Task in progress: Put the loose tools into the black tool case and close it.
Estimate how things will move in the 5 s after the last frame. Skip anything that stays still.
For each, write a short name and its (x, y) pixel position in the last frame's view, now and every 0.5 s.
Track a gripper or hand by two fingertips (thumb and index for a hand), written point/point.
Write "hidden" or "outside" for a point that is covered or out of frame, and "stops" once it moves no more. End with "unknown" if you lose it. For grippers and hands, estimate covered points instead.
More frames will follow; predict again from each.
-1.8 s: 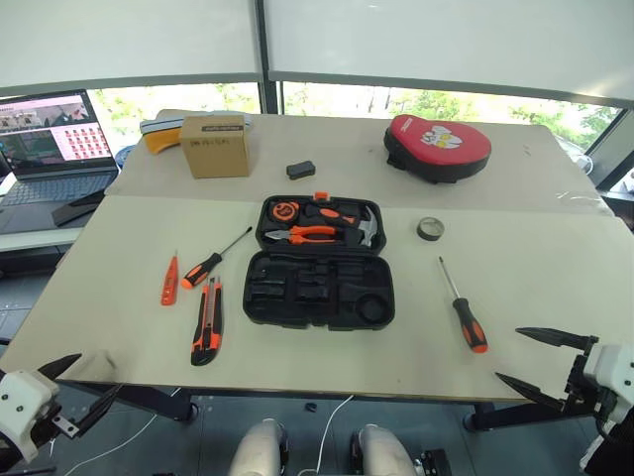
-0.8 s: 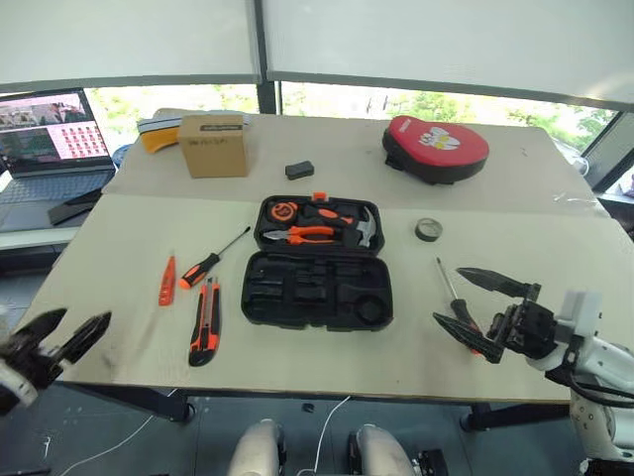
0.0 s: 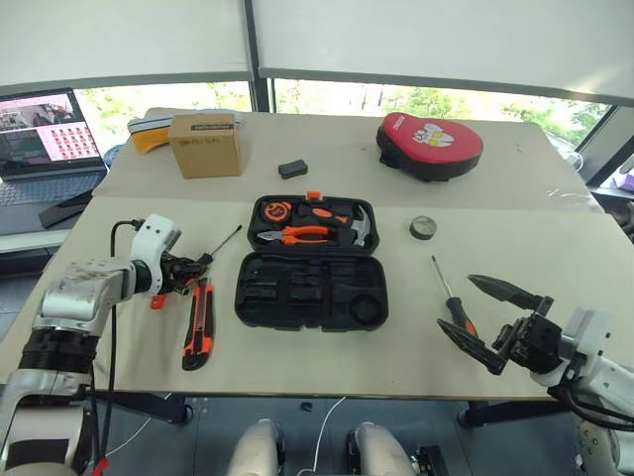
orange and black flathead screwdriver: (197, 267) (241, 227) (269, 247) (292, 264) (294, 264) (295, 265) (294, 266) (293, 266) (294, 266) (291, 266) (288, 266)
orange and black Phillips screwdriver: (460, 315) (466, 318) (465, 317) (464, 316) (466, 316) (465, 316) (463, 316) (463, 315) (465, 317) (464, 294) (393, 271)
left gripper: (201, 261)/(208, 268) (241, 224)/(243, 237) (265, 244)/(267, 255) (289, 256)/(291, 265) (313, 245)/(314, 251) (314, 255)/(315, 261) (283, 252)/(292, 273) (225, 270)/(241, 317) (243, 299)/(252, 353) (259, 285)/(264, 338) (228, 281)/(244, 326)
right gripper: (468, 276)/(436, 319) (494, 268)/(463, 313) (471, 256)/(442, 302) (450, 248)/(424, 294) (439, 251)/(414, 296) (436, 250)/(411, 294) (473, 282)/(444, 320) (536, 335)/(498, 360) (505, 325)/(469, 340) (476, 296)/(455, 307) (397, 267)/(391, 284)
human hand on the right: outside outside outside outside outside outside outside outside (577, 156)/(583, 166) (587, 139)/(587, 152) outside

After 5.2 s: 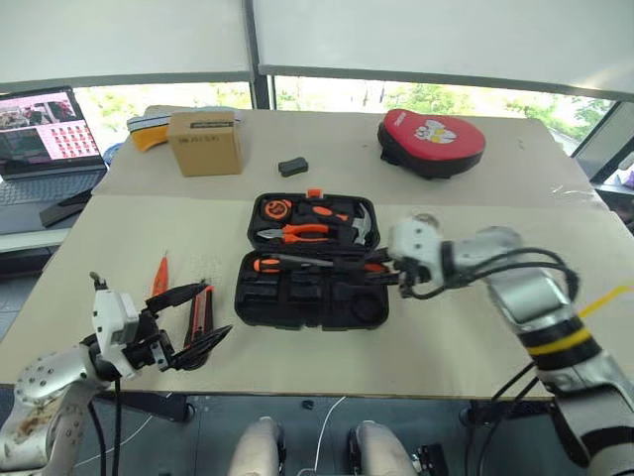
orange and black Phillips screwdriver: (347, 266) (335, 272) (335, 277) (335, 277) (332, 277) (334, 277) (333, 277) (334, 278) (339, 277) stops
orange voltage tester pen: (160, 283) (160, 283) (157, 284) (157, 284) (154, 286) (155, 286) (154, 286) (154, 284) (158, 270) (249, 283) (282, 284)
left gripper: (209, 285)/(233, 325) (207, 286)/(234, 327) (203, 287)/(231, 328) (201, 287)/(228, 327) (185, 293)/(217, 330) (149, 297)/(185, 320) (141, 292)/(177, 299) (144, 287)/(174, 282) (154, 268)/(171, 269) (242, 277)/(247, 288) (275, 279)/(277, 290)
right gripper: (347, 256)/(345, 278) (332, 266)/(331, 277) (330, 273)/(330, 279) (317, 270)/(317, 276) (308, 268)/(309, 274) (336, 254)/(332, 278) (364, 243)/(354, 286) (382, 235)/(368, 289) (388, 240)/(374, 294) (408, 256)/(398, 310) (412, 263)/(401, 317)

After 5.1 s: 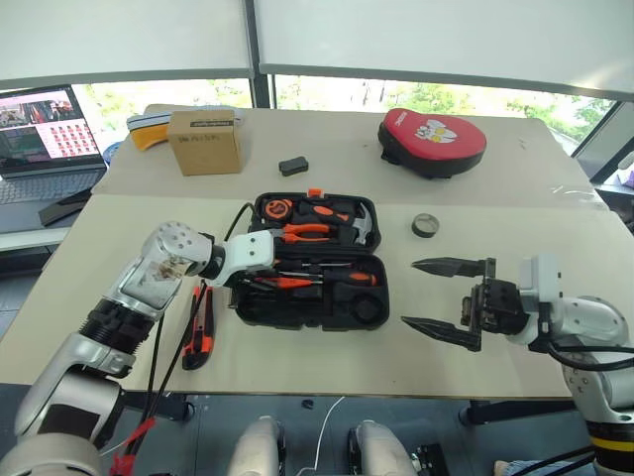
orange and black utility knife: (200, 326) (198, 327) (201, 325) (202, 325) (202, 324) (198, 327) (203, 325) (200, 326) (214, 315) (269, 293) (290, 305)
left gripper: (276, 279)/(277, 289) (273, 279)/(275, 290) (285, 279)/(286, 285) (284, 273)/(284, 278) (270, 273)/(273, 282) (182, 275)/(201, 300) (95, 345)/(138, 358) (176, 322)/(214, 325) (205, 313)/(226, 319) (264, 283)/(270, 312) (280, 291)/(284, 318)
right gripper: (411, 264)/(400, 317) (410, 262)/(397, 314) (400, 255)/(387, 307) (392, 255)/(380, 305) (398, 257)/(385, 307) (421, 268)/(409, 318) (408, 279)/(401, 332) (384, 267)/(377, 325) (387, 270)/(380, 326) (416, 273)/(410, 327) (420, 282)/(414, 337)

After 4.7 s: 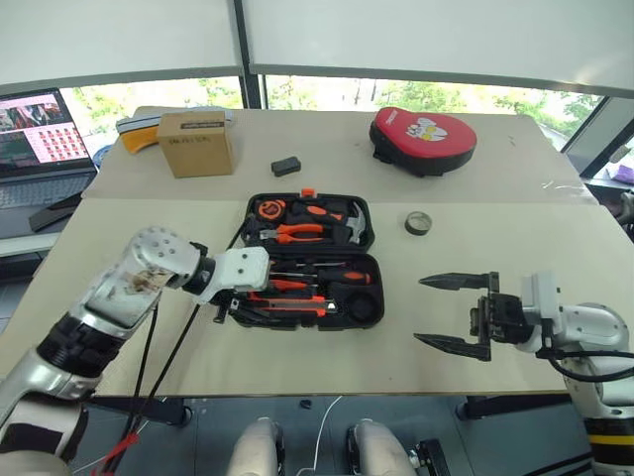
orange and black utility knife: (284, 306) (294, 303) (292, 306) (295, 306) (297, 307) (297, 308) (294, 308) (289, 310) stops
roll of black tape: (418, 223) (425, 225) (423, 224) (425, 225) (426, 228) (424, 231) (420, 228) (415, 225) (415, 223) (414, 222) (394, 216)
left gripper: (277, 293)/(280, 321) (282, 291)/(286, 316) (279, 292)/(282, 318) (298, 292)/(299, 305) (313, 292)/(313, 297) (304, 288)/(307, 296) (231, 263)/(245, 287) (228, 241)/(250, 273) (247, 234)/(269, 267) (246, 234)/(269, 267) (246, 248)/(265, 285)
right gripper: (418, 281)/(413, 334) (422, 284)/(414, 338) (418, 274)/(410, 328) (411, 271)/(402, 323) (408, 270)/(397, 321) (423, 274)/(409, 320) (499, 289)/(466, 315) (478, 243)/(446, 267) (422, 215)/(405, 241) (403, 216)/(397, 236) (387, 215)/(383, 228)

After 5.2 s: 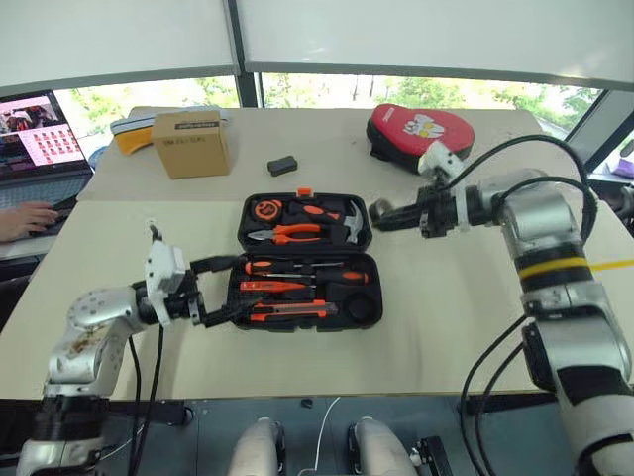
orange and black flathead screwdriver: (281, 267) (284, 265) (287, 265) (287, 265) (289, 266) (288, 270) (297, 290) (299, 295) (298, 294) (299, 291) (296, 285)
orange and black Phillips screwdriver: (332, 277) (334, 276) (338, 276) (338, 276) (340, 278) (339, 284) (352, 303) (356, 307) (354, 307) (354, 303) (351, 293)
orange voltage tester pen: (272, 286) (276, 284) (279, 284) (279, 284) (281, 285) (279, 290) (289, 311) (292, 316) (291, 317) (292, 312) (290, 303)
orange and black utility knife: (287, 310) (290, 309) (293, 308) (292, 307) (294, 309) (291, 314) (304, 338) (308, 344) (307, 344) (308, 339) (308, 327)
roll of black tape: (381, 211) (371, 280) (368, 300) (365, 305) (367, 308) (366, 317) (383, 338) (387, 343) (387, 343) (387, 336) (386, 320)
black plastic tool case: (305, 265) (308, 264) (310, 264) (310, 264) (313, 265) (312, 270) (325, 289) (328, 294) (326, 293) (327, 289) (324, 277)
left gripper: (247, 258)/(263, 297) (254, 290)/(262, 336) (257, 294)/(264, 343) (249, 282)/(262, 324) (224, 240)/(231, 247) (245, 252)/(249, 258) (258, 272)/(260, 276) (225, 252)/(248, 261) (262, 253)/(269, 257) (265, 250)/(274, 254) (257, 246)/(268, 250)
right gripper: (378, 215)/(373, 225) (368, 285)/(359, 299) (368, 303)/(360, 317) (369, 291)/(369, 321) (391, 241)/(385, 257) (380, 262)/(379, 269) (389, 278)/(389, 284) (416, 253)/(398, 266) (391, 251)/(381, 258) (384, 249)/(377, 256) (385, 242)/(377, 249)
human hand on the left: (36, 206)/(52, 205) (44, 217)/(62, 219) outside outside outside (8, 203)/(20, 202) (40, 217)/(53, 221) outside outside outside outside

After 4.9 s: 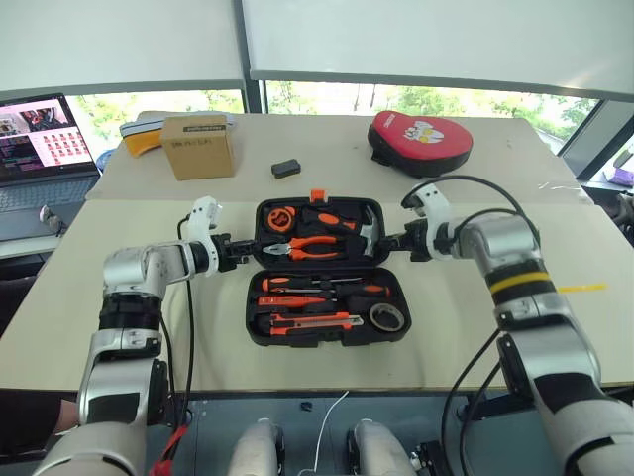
orange voltage tester pen: (291, 300) (286, 314) hidden hidden hidden hidden hidden hidden hidden hidden hidden
orange and black utility knife: (309, 323) (304, 340) hidden hidden hidden hidden hidden hidden hidden hidden hidden
roll of black tape: (386, 317) (382, 332) hidden hidden hidden hidden hidden hidden hidden hidden hidden
black plastic tool case: (325, 274) (322, 288) (324, 315) (324, 321) (314, 300) (306, 288) (306, 288) (306, 288) (305, 289) (301, 289) (297, 288)
left gripper: (261, 243)/(272, 246) (244, 259)/(250, 265) (209, 282)/(226, 304) (242, 265)/(248, 274) (241, 290)/(242, 296) (223, 272)/(225, 275) (318, 274)/(320, 277) (320, 276)/(322, 279) stops
right gripper: (382, 239)/(374, 246) (396, 256)/(389, 261) (429, 294)/(421, 319) (394, 354)/(391, 363) (362, 319)/(361, 323) (368, 285)/(367, 289) (373, 317)/(372, 321) (363, 314)/(362, 318) (352, 310)/(351, 314) (348, 307)/(347, 311) (344, 298)/(343, 302)

